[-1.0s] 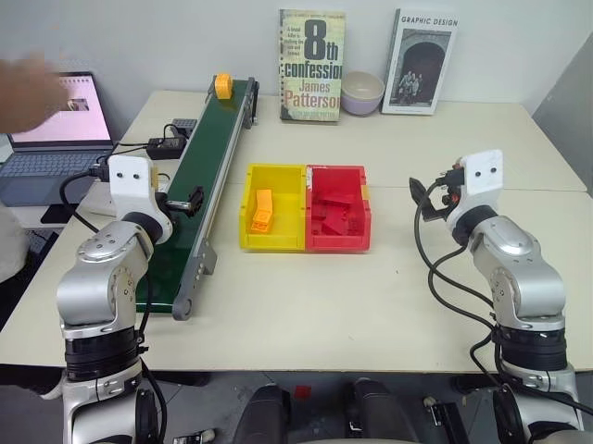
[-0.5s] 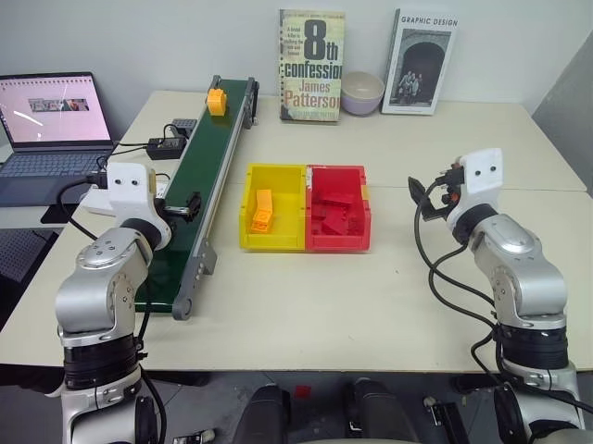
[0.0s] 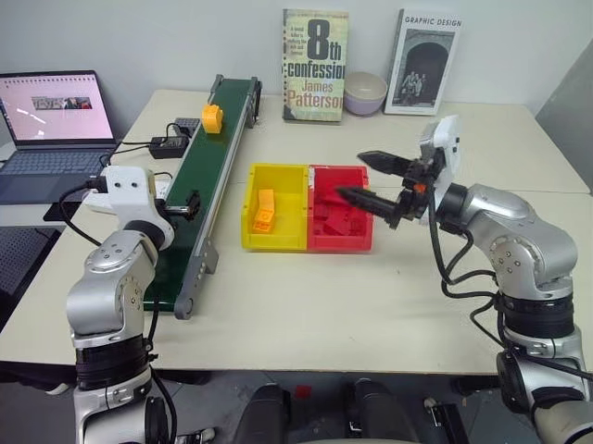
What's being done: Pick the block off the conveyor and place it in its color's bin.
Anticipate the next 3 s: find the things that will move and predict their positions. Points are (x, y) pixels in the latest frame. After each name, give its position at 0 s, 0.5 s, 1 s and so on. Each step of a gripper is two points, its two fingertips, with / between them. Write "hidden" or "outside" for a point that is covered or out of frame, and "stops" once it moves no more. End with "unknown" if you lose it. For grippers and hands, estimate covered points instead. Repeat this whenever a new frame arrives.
yellow-orange toy block: (212, 118) (202, 140) (191, 163) (180, 188) (168, 210) (186, 168) (267, 214)
left gripper: (148, 189)/(196, 191) (152, 187)/(198, 189) (157, 187)/(204, 189) (158, 193)/(199, 193) (156, 204)/(182, 203) (174, 164)/(204, 162) (283, 176)/(296, 193)
right gripper: (335, 190)/(357, 155) (312, 221)/(327, 177) (308, 217)/(325, 173) (306, 216)/(324, 171) (309, 214)/(327, 169) (313, 206)/(332, 162) (322, 217)/(347, 173)

